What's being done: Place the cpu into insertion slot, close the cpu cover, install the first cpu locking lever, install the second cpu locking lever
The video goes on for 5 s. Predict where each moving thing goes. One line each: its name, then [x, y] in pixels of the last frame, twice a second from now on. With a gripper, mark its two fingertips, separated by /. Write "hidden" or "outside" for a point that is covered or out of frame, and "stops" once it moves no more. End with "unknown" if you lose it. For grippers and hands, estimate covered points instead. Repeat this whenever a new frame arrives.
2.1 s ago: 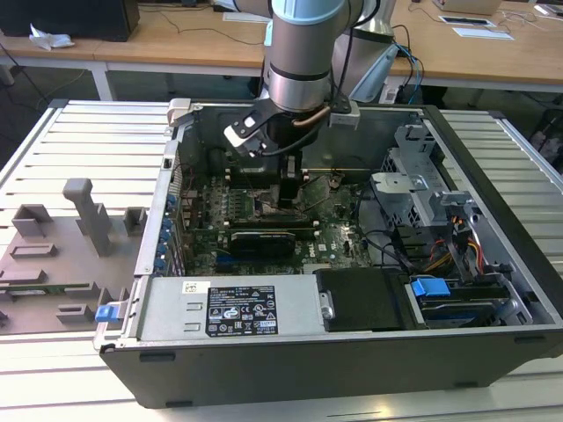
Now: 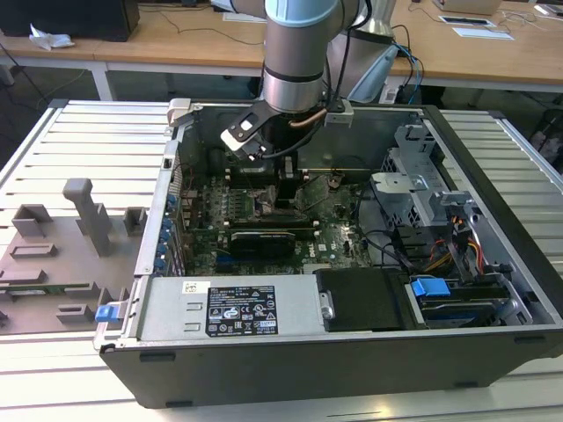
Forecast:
gripper: [281, 207]/[279, 189] [279, 209]/[277, 191] [277, 213]/[275, 195] [277, 215]/[275, 197] [277, 216]/[275, 195] [275, 215]/[273, 195] [272, 214]/[270, 194] [276, 213]/[274, 192] [277, 206]/[275, 185] [278, 212]/[276, 190] [279, 216]/[276, 194]

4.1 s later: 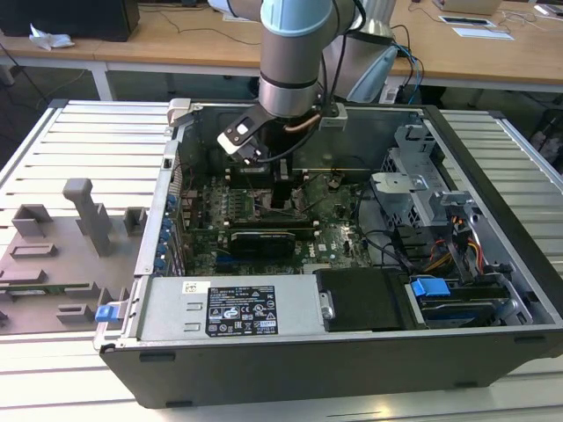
gripper: [277, 207]/[275, 186] [278, 213]/[276, 192] [279, 216]/[276, 195] [279, 211]/[277, 190] [279, 201]/[277, 185] [279, 187]/[278, 180] [279, 175]/[279, 175] [280, 171]/[280, 170] stops

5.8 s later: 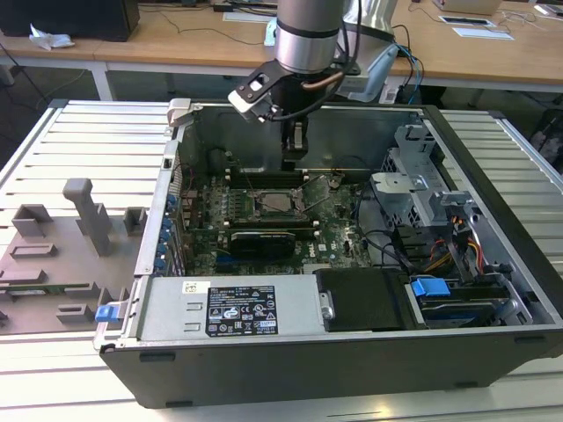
gripper: [288, 170]/[287, 170] [294, 170]/[294, 170] [303, 170]/[303, 170] [312, 170]/[312, 170] [321, 170]/[321, 170] [331, 170]/[331, 170] [337, 170]/[337, 170] [345, 170]/[345, 170] [350, 170]/[350, 170] [356, 170]/[356, 170] [356, 170]/[356, 170]

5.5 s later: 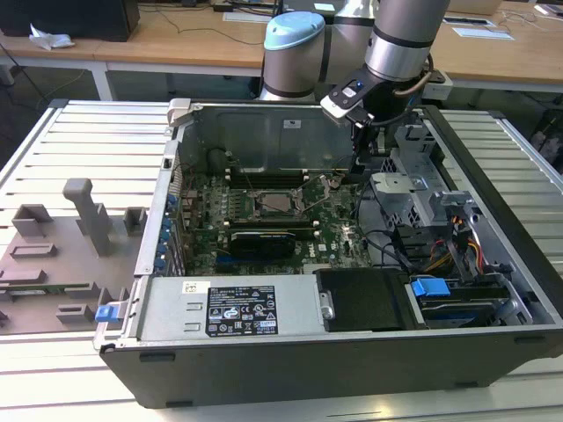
gripper: [355, 172]/[355, 172] [355, 174]/[355, 174] [354, 176]/[354, 176] [354, 177]/[354, 177] [353, 179]/[353, 179] [353, 180]/[353, 180] [352, 182]/[352, 182] [352, 185]/[352, 184] [351, 187]/[351, 186] [346, 187]/[346, 186] [338, 187]/[338, 186]

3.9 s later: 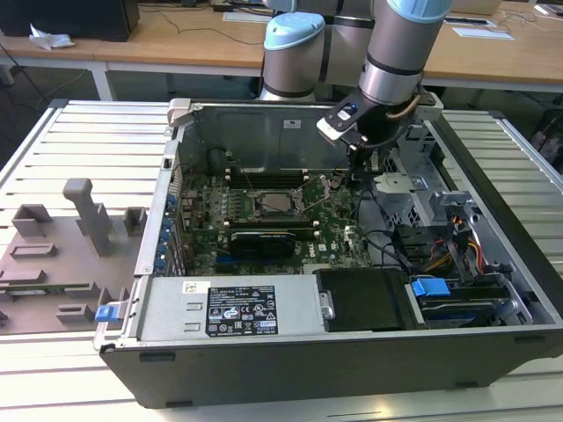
gripper: [351, 186]/[351, 186] [347, 187]/[347, 186] [340, 187]/[340, 186] [332, 187]/[331, 187] [326, 186]/[326, 186] [327, 181]/[327, 181] [327, 181]/[327, 181] [327, 181]/[327, 180] [326, 181]/[326, 180] [323, 181]/[323, 180] [318, 181]/[318, 181]

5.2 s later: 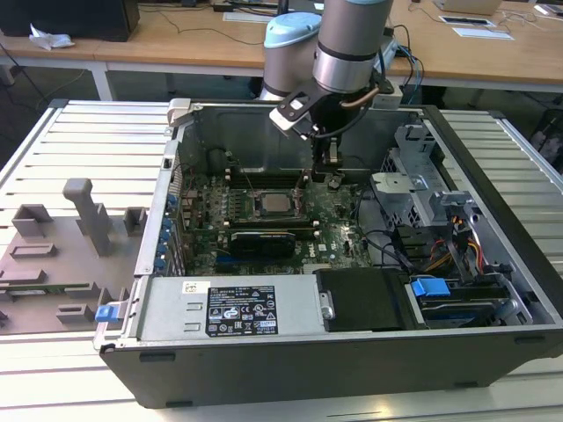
metal CPU socket cover: [302, 189] [299, 188] [293, 191] [283, 198] [276, 202] stops
gripper: [316, 181]/[316, 181] [312, 181]/[312, 181] [309, 181]/[309, 181] [305, 181]/[305, 181] [300, 181]/[300, 181] [296, 181]/[296, 181] [295, 181]/[295, 181] [293, 182]/[293, 182] [292, 183]/[292, 182] stops

